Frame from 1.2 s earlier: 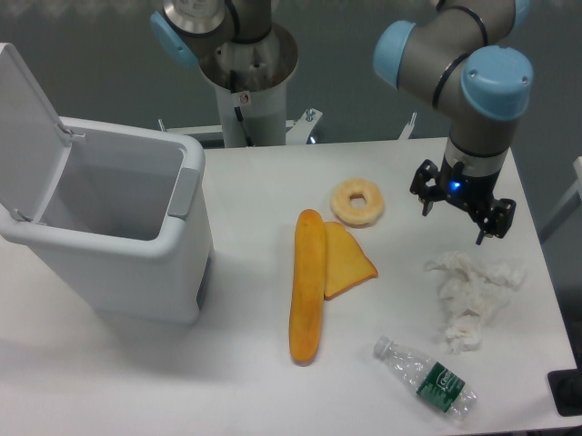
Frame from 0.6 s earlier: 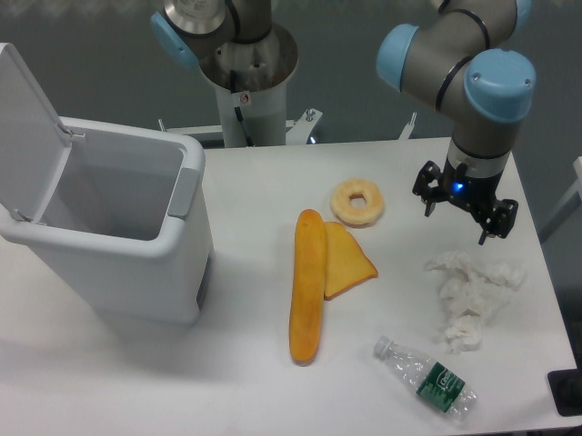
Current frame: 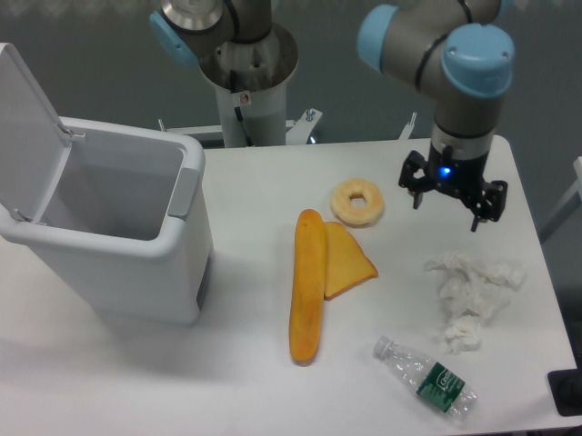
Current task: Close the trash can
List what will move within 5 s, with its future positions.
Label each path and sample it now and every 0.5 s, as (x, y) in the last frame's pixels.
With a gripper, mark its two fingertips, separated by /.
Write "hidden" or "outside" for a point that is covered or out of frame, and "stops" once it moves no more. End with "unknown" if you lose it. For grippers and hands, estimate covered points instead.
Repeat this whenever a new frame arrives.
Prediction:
white trash can lid: (22, 138) (22, 138) (22, 138) (22, 138) (22, 138) (22, 138) (22, 138) (22, 138) (22, 138) (42, 146) (65, 156)
gripper: (474, 225)/(421, 205) (411, 209)/(359, 190) (331, 186)/(277, 167) (262, 154)/(203, 137) (168, 124)/(117, 97) (117, 106)/(66, 70) (72, 99)/(20, 56) (58, 101)/(1, 58) (57, 96)/outside (104, 111)/(40, 75) (157, 132)/(92, 102)

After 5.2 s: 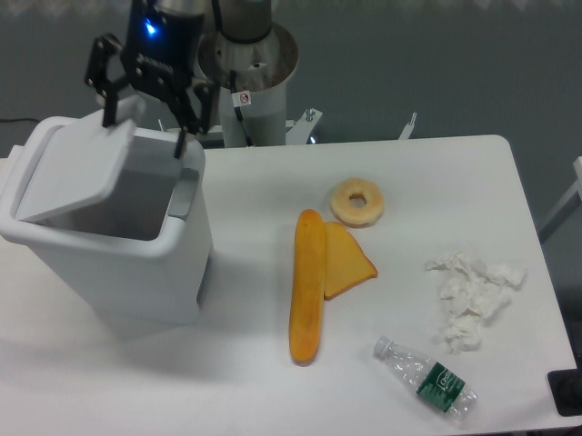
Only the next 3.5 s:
white trash can lid: (75, 161) (94, 175) (97, 180) stops
gripper: (174, 154)/(109, 126) (217, 192)/(154, 169) (230, 211)/(168, 190) (231, 216)/(170, 196) (232, 206)/(167, 185) (384, 200)/(318, 192) (494, 223)/(433, 212) (526, 233)/(469, 216)

